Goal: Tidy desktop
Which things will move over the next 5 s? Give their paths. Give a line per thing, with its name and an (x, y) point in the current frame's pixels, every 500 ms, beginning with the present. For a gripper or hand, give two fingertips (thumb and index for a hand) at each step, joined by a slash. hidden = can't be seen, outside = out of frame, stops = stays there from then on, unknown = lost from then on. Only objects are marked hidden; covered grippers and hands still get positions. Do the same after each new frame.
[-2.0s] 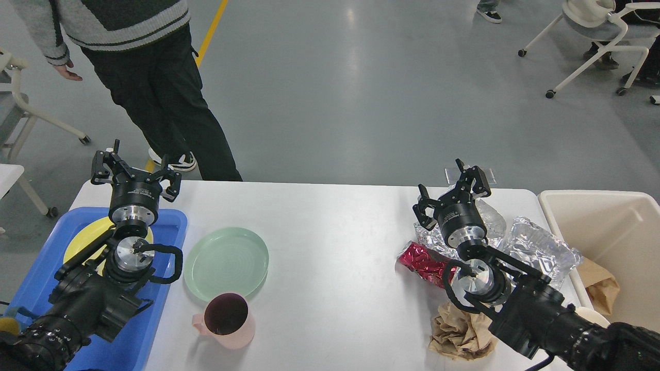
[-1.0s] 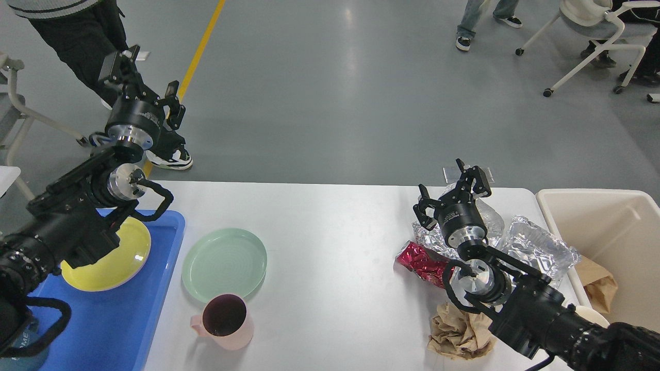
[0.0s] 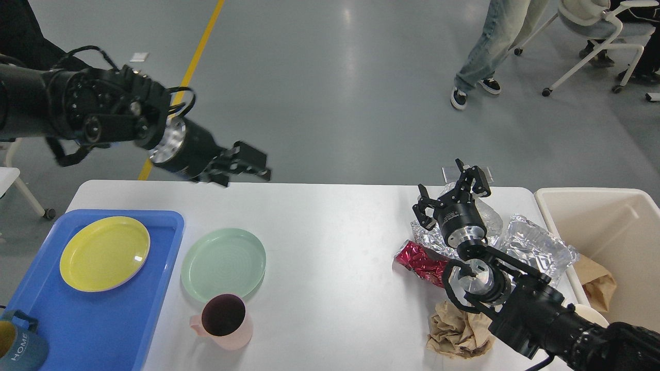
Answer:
pink mug: (227, 321) (227, 321) (227, 321) (227, 321) (227, 321) (227, 321) (227, 321) (227, 321) (227, 321) (226, 314) (186, 278)
robot's left gripper: (263, 181)/(224, 186) (271, 217)/(228, 220) (273, 226)/(230, 229) (272, 233)/(229, 237) (272, 269)/(229, 276) (204, 303)/(159, 298) (229, 302)/(187, 298) (235, 310)/(199, 308) (219, 313)/(211, 312) (217, 310)/(217, 310) (191, 291)/(191, 291)

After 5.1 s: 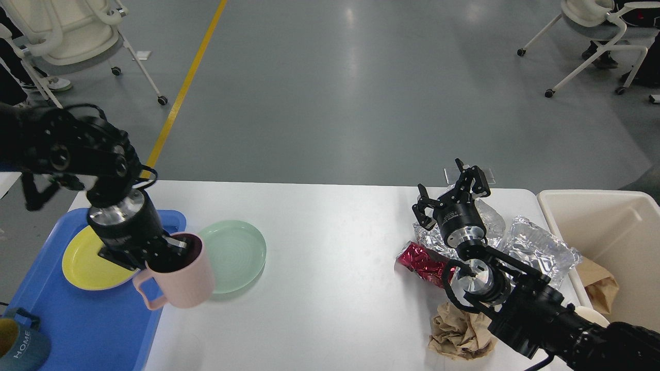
pink mug: (178, 271) (109, 296) (87, 340) (82, 339) stops
hand on the right: outside outside outside outside outside outside outside outside outside (104, 9)/(108, 15) (78, 31)/(85, 40)
robot's left gripper: (173, 278)/(173, 278) (94, 302)/(94, 302) (71, 344)/(68, 344) (93, 330)/(37, 331) (82, 232)/(22, 244) (145, 236)/(106, 267) (201, 253)/(174, 286) (200, 266)/(179, 295) (198, 276)/(192, 284) (204, 285)/(204, 285) (186, 270)/(186, 270)

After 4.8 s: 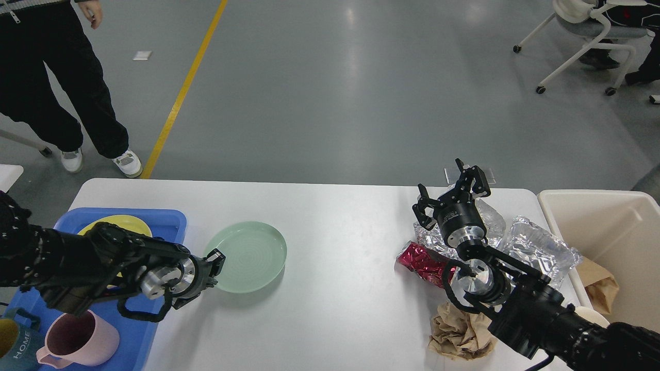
light green plate: (245, 257) (181, 249) (116, 242) (74, 240) (95, 248) (107, 250) stops
hand on the right: (90, 20)/(95, 28) (67, 43)/(74, 53) (44, 67)/(53, 78) (38, 83)/(47, 94) (31, 83)/(39, 92) (5, 87)/(12, 93) outside outside outside outside outside
robot's left gripper: (210, 281)/(210, 281) (110, 236)/(110, 236) outside (24, 252)/(22, 253) (43, 253)/(37, 256) (67, 237)/(26, 265) (62, 219)/(26, 251) (50, 202)/(15, 235) (66, 144)/(72, 186) (78, 168)/(93, 206) (81, 180)/(107, 213)

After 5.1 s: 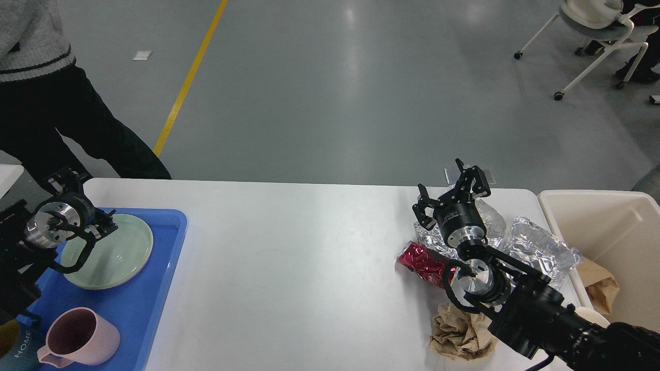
robot's left gripper: (84, 177)/(112, 209) (96, 156)/(133, 180) (138, 143)/(174, 166) (201, 152)/(235, 174) (184, 143)/(221, 164) (167, 138)/(208, 155) stops
robot's right gripper: (455, 159)/(422, 182) (455, 159)/(422, 182) (455, 159)/(421, 182) (455, 159)/(421, 182) (454, 159)/(421, 182) (455, 159)/(421, 182) (455, 159)/(421, 182) (474, 80)/(440, 109) (425, 41)/(428, 79) (390, 119)/(417, 145) (444, 218)/(492, 227)

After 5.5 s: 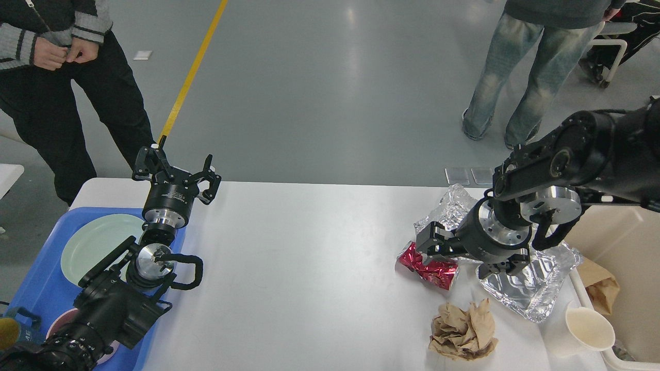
white paper cup: (579, 332) (579, 332) (579, 332) (579, 332) (579, 332) (579, 332) (579, 332) (579, 332) (579, 333) (571, 289) (533, 212)
hand on the left: (67, 50)/(65, 59) (89, 49)/(88, 57) (133, 58)/(134, 67) (149, 59)/(151, 68) (159, 78)/(158, 87) (180, 85)/(178, 93) (197, 84)/(195, 93) stops
hand on the right: (69, 59)/(75, 62) (96, 64)/(102, 67) (138, 66)/(144, 69) (162, 76)/(169, 79) outside outside outside outside outside outside outside
robot's right gripper: (427, 261)/(478, 272) (429, 268)/(480, 281) (437, 256)/(488, 274) (467, 254)/(517, 277) (533, 301)/(584, 331) (577, 304)/(626, 341) (588, 322)/(634, 362) (598, 350)/(598, 350) (596, 350)/(596, 350) (591, 309)/(591, 309) (497, 202)/(497, 202)

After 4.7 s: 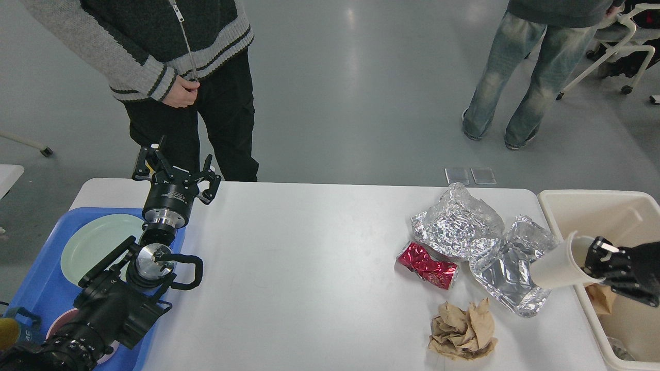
white paper cup: (565, 263) (543, 212) (570, 213) (621, 241) (646, 282) (613, 322) stops
hand on the left: (198, 85)/(196, 94) (198, 86)/(196, 94) (199, 87)/(196, 95) (194, 79)/(191, 90) (166, 61)/(163, 68) (122, 55)/(120, 63) (90, 48)/(90, 55) (93, 39)/(95, 45) (126, 25)/(128, 33) (148, 20)/(147, 28) (126, 19)/(125, 27)
hand on the right: outside outside outside (207, 28)/(208, 49) (170, 62)/(175, 70) (126, 57)/(130, 66) (90, 39)/(95, 49) (62, 5)/(68, 15) outside (156, 28)/(162, 35) (132, 32)/(138, 38)
robot's right gripper: (567, 261)/(567, 261) (462, 229)/(462, 229) (543, 211)/(543, 211) outside outside (653, 248)/outside (550, 164)/(587, 191) (447, 206)/(494, 227) (498, 228)/(539, 250) (486, 229)/(521, 252) (478, 249)/(492, 259)

